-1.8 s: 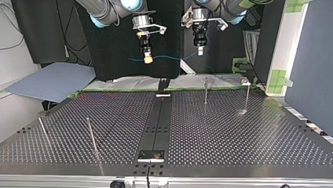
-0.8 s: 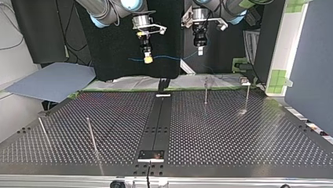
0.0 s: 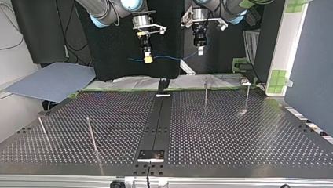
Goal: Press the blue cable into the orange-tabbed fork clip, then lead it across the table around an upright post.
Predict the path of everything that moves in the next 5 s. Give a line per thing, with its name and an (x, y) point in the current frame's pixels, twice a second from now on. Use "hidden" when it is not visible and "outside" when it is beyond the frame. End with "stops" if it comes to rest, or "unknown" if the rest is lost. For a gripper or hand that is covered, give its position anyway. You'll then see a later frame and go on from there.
blue cable: (183, 59) (183, 59) (183, 59) (183, 59) (184, 57) (184, 55) (184, 56) (184, 60) (187, 64) (189, 67) (192, 70)
robot's left gripper: (200, 54) (200, 54) (201, 54) (201, 54) (202, 52) (202, 50) (204, 51) (207, 57) (211, 60) (219, 68) (221, 68)
robot's right gripper: (149, 60) (149, 60) (149, 60) (149, 60) (152, 52) (154, 44) (149, 51) (149, 59) (150, 66) (156, 69) (161, 68)

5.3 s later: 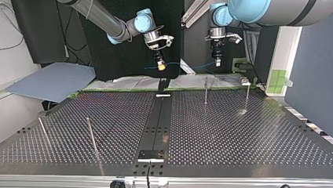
blue cable: (194, 68) (192, 69) (190, 70) (191, 73) (192, 76) (194, 76) (194, 77) (193, 80) (192, 84) stops
robot's left gripper: (218, 65) (216, 67) (214, 67) (213, 71) (215, 77) (217, 81) (218, 84) (219, 88) (221, 92) (221, 92) (220, 88)
robot's right gripper: (162, 67) (162, 67) (158, 70) (159, 71) (160, 73) (162, 72) (162, 75) (160, 79) (156, 87) stops

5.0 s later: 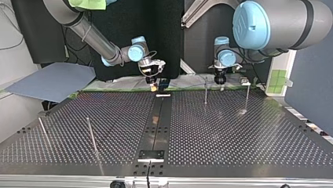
robot's left gripper: (220, 88) (217, 85) (213, 77) (212, 78) (211, 75) (209, 74) (209, 73) (209, 72) (210, 72) (210, 72) (206, 71)

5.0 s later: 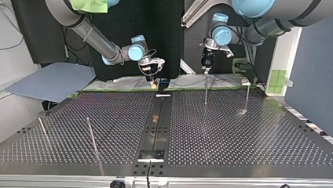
robot's left gripper: (206, 71) (202, 73) (200, 78) (195, 77) (196, 85) (196, 88) (198, 86) (197, 88) (196, 88) (194, 88) (193, 88)

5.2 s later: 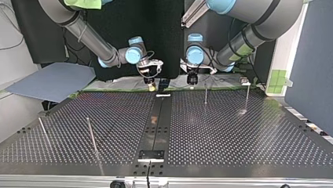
blue cable: (189, 86) (187, 90) (185, 97) (183, 106) (177, 115) (166, 125) (155, 136) (144, 142) (135, 143) (126, 142) (121, 138)
robot's left gripper: (192, 89) (188, 93) (186, 102) (187, 110) (186, 118) (182, 128) (176, 137) (162, 144) (148, 147) (128, 146) (118, 141)
robot's right gripper: (153, 87) (152, 92) (150, 100) (147, 110) (139, 121) (122, 131) (98, 135) (80, 138) (67, 139) (52, 139) (41, 138)

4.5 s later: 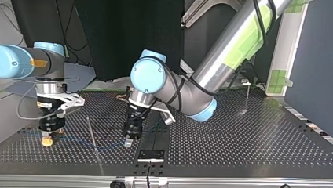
blue cable: (126, 142) (121, 138) (116, 134) (114, 131) (116, 129) (120, 127) (124, 126) (127, 124) (129, 123) stops
robot's left gripper: (128, 146) (118, 141) (115, 136) (112, 133) (115, 132) (118, 130) (123, 127) (127, 126) stops
robot's right gripper: (52, 139) (41, 138) (36, 136) (33, 133) (42, 129) (53, 122) (62, 112) (76, 101) (83, 93) (84, 89) (86, 83)

